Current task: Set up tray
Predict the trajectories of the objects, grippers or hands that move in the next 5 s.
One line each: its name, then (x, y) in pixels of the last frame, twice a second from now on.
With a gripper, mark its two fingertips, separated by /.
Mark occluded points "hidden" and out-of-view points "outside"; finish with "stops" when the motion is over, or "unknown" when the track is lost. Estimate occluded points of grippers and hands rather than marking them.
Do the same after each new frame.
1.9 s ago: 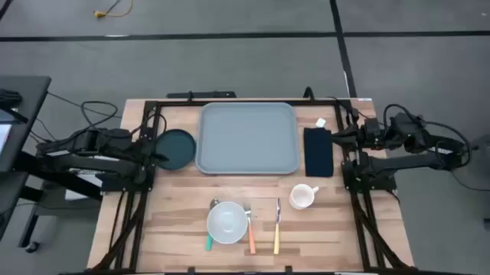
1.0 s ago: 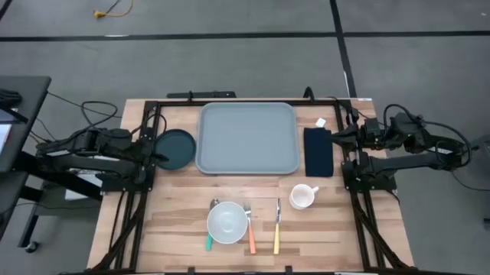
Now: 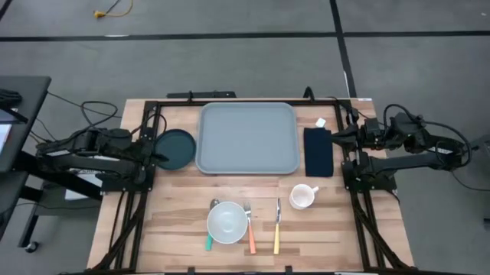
robot's left gripper: (169, 161)/(169, 161) (182, 152)/(182, 152) (190, 144)/(190, 144) (205, 147)/(205, 147) (214, 145)/(214, 145) (213, 147)/(213, 147) (213, 147)/(213, 147) (214, 146)/(214, 146) stops
robot's right gripper: (325, 137)/(325, 137) (325, 137)/(325, 137) (325, 137)/(325, 137) (332, 128)/(332, 128) (318, 125)/(318, 125) (314, 148)/(314, 148) (319, 175)/(319, 175) (328, 178)/(329, 177) (329, 179)/(329, 175) (322, 177)/(322, 173) (322, 182)/(322, 173)

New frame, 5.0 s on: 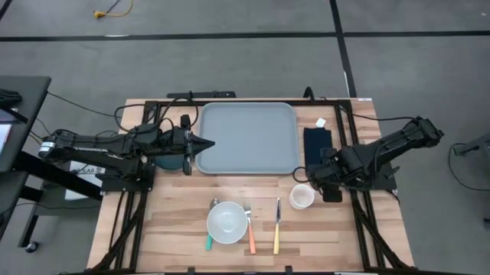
robot's left gripper: (215, 143)/(215, 143) (222, 157)/(222, 157) stops
robot's right gripper: (322, 182)/(322, 173) (323, 190)/(322, 182) (319, 192)/(320, 182) (320, 192)/(320, 181) (320, 192)/(320, 181) (318, 194)/(317, 183) (317, 193)/(316, 182) (317, 192)/(316, 182) (315, 193)/(315, 182) (317, 192)/(317, 189) (318, 193)/(317, 190)

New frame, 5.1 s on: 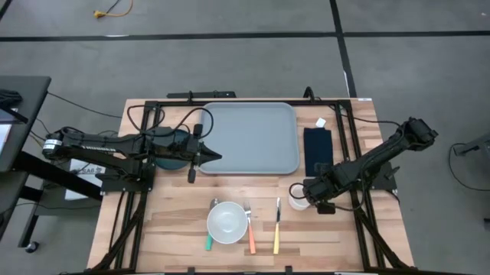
white mug: (302, 196) (294, 197) (283, 191) (277, 184) (283, 192) (286, 203) (284, 196) (284, 189) (283, 180) (281, 176) (281, 176)
robot's left gripper: (222, 157)/(222, 157) (223, 155)/(223, 155) (224, 158)/(224, 159) (246, 165)/(243, 171) (264, 175)/(260, 181) (268, 191)/(263, 196) (268, 184)/(266, 190) (248, 164)/(248, 170) (246, 149)/(247, 156) (244, 144)/(246, 150) (244, 145)/(247, 157)
robot's right gripper: (317, 193)/(317, 191) (308, 192)/(308, 190) (294, 183)/(293, 181) (291, 178)/(290, 175) (294, 183)/(293, 180) (293, 192)/(291, 189) (294, 184)/(292, 182) (294, 179)/(293, 177) (295, 168)/(294, 166) stops

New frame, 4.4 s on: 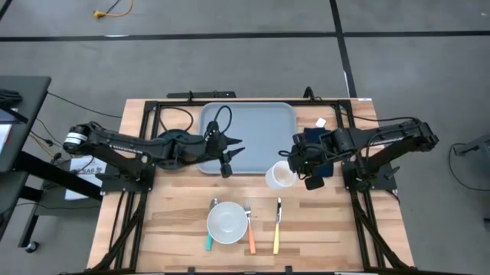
robot's left gripper: (243, 142)/(245, 148) (245, 146)/(247, 156) (241, 137)/(246, 153) (243, 140)/(247, 157) (242, 143)/(244, 160) (236, 130)/(244, 144) (239, 135)/(245, 151) (237, 129)/(247, 149) (237, 130)/(247, 150) (244, 137)/(250, 159) (263, 155)/(264, 177)

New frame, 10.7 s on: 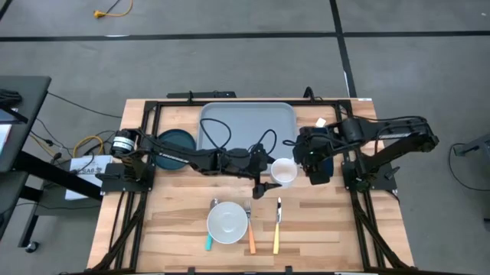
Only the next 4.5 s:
white mug: (283, 172) (278, 156) (271, 147) (269, 148) (269, 148) (265, 147) (243, 122) (236, 116) (221, 106) (212, 103)
robot's left gripper: (281, 163)/(282, 183) (274, 148)/(277, 169) (266, 139)/(270, 161) (265, 139)/(269, 161) (265, 139)/(269, 161) (260, 138)/(264, 160) (233, 113)/(241, 134) (230, 110)/(236, 127) (217, 100)/(223, 115) (205, 98)/(213, 111)
robot's right gripper: (302, 167)/(299, 155) (311, 166)/(309, 154) (311, 165)/(310, 153) (311, 165)/(309, 153) (311, 165)/(309, 153) (311, 165)/(309, 153) (311, 165)/(309, 153) (311, 165)/(309, 153) (311, 165)/(309, 153) (309, 160)/(308, 148)

